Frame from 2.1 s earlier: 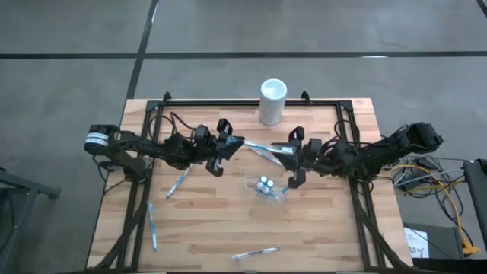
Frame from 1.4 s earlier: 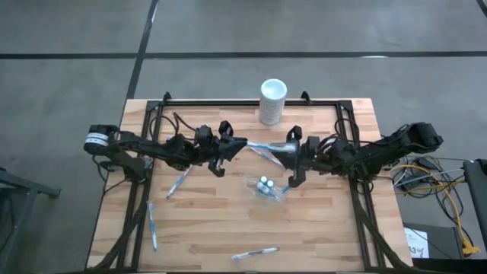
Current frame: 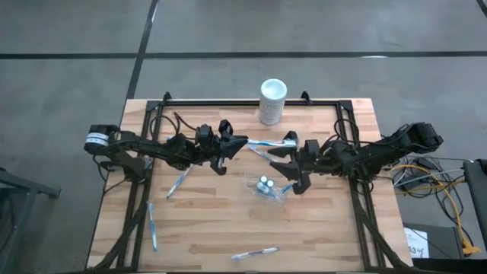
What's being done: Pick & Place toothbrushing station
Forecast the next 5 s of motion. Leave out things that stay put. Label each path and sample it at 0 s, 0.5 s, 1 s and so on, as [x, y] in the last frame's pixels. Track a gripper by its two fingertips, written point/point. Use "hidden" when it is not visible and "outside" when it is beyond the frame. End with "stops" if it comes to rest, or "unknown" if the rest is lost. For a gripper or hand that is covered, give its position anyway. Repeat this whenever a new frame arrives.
robot's right gripper: [272, 163]/[269, 152] [267, 168]/[265, 155] [267, 155]/[267, 142] [275, 147]/[275, 134] [279, 143]/[280, 131] [278, 141]/[279, 135] [278, 139]/[278, 139] [279, 139]/[279, 138] [280, 139]/[280, 139] stops

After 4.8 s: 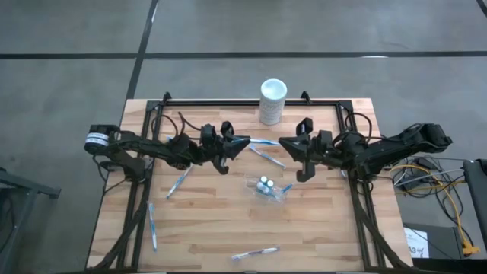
wrapped blue and white toothbrush: [265, 142] [281, 140] [281, 140] [289, 143] [299, 151] [303, 160] [298, 166] [292, 171] [289, 179] [287, 185] [287, 188]
robot's left gripper: [250, 139]/[250, 141] [255, 146]/[254, 149] [256, 147]/[255, 153] [258, 154]/[258, 160] [256, 155]/[257, 161] [250, 145]/[252, 151] [240, 129]/[244, 134] stops
robot's right gripper: [281, 139]/[281, 139] [289, 136]/[289, 136] [289, 138]/[289, 138] [296, 140]/[296, 139] [304, 144]/[304, 143] [303, 160]/[303, 159] [289, 170]/[289, 170] [278, 178]/[278, 178] [278, 182]/[278, 182] [280, 186]/[280, 186] [281, 187]/[281, 186]

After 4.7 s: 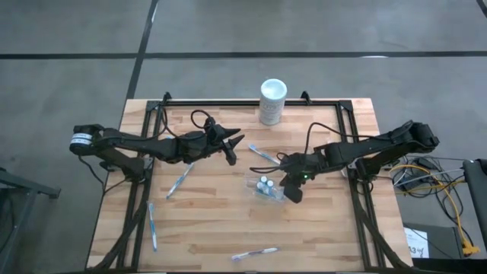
robot's right gripper: [281, 186]/[281, 186] [281, 187]/[281, 187] [282, 191]/[282, 191] [281, 191]/[281, 191] [280, 191]/[280, 190] [280, 186]/[280, 184] [278, 186]/[281, 180] [281, 168]/[285, 162] [290, 149]/[293, 143] [298, 145]/[300, 139] [305, 147]/[306, 141]

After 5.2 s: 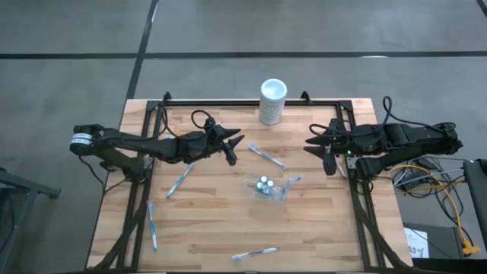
robot's left gripper: [240, 130]/[244, 135] [240, 130]/[243, 135] [239, 128]/[243, 133] [234, 123]/[238, 128] [233, 122]/[236, 127] [233, 123]/[236, 128] [232, 124]/[236, 129] [232, 124]/[236, 129] [232, 125]/[236, 130] [232, 125]/[235, 130] [227, 140]/[230, 145]
robot's right gripper: [304, 149]/[305, 143] [294, 150]/[295, 143] [288, 143]/[290, 137] [280, 141]/[281, 137] [269, 140]/[270, 137] [255, 142]/[257, 139] [258, 149]/[259, 146] [257, 152]/[259, 149] [256, 151]/[258, 148] [252, 149]/[254, 146] [257, 150]/[258, 148]

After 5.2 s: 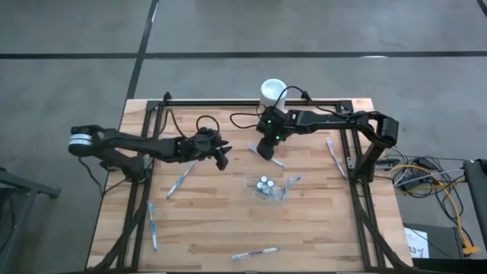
wrapped blue and white toothbrush: [266, 156] [266, 156] [266, 156] [266, 156] [266, 156] [266, 156] [266, 156] [266, 156] [270, 159] [275, 164] [275, 164]
robot's left gripper: [228, 143]/[231, 147] [234, 140]/[238, 142] [244, 146]/[248, 148] [251, 145]/[254, 147] [247, 135]/[251, 136] [241, 141]/[246, 141] [246, 136]/[250, 134] [245, 136]/[249, 134] [258, 141]/[262, 140] [263, 148]/[267, 147] [262, 139]/[266, 138]
robot's right gripper: [257, 149]/[258, 146] [255, 147]/[256, 145] [255, 147]/[256, 145] [256, 147]/[257, 145] [256, 147]/[257, 145] [256, 145]/[257, 143] [262, 130]/[263, 128] [263, 129]/[264, 126] [263, 130]/[264, 127] [263, 130]/[264, 128] [269, 132]/[270, 130]

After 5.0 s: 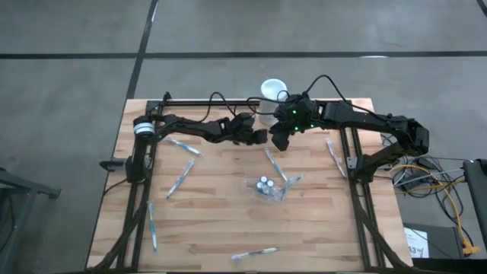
robot's left gripper: [262, 139]/[266, 138] [247, 115]/[252, 118] [250, 117]/[254, 121] [248, 120]/[252, 124] [246, 122]/[250, 126] [246, 121]/[250, 126] [246, 121]/[251, 125] [251, 132]/[254, 137] [240, 120]/[243, 125] [232, 116]/[235, 121] [232, 116]/[236, 122]
robot's right gripper: [269, 132]/[270, 130] [271, 135]/[273, 133] [272, 151]/[273, 149] [269, 160]/[270, 159] [269, 159]/[270, 158] [267, 154]/[269, 152] stops

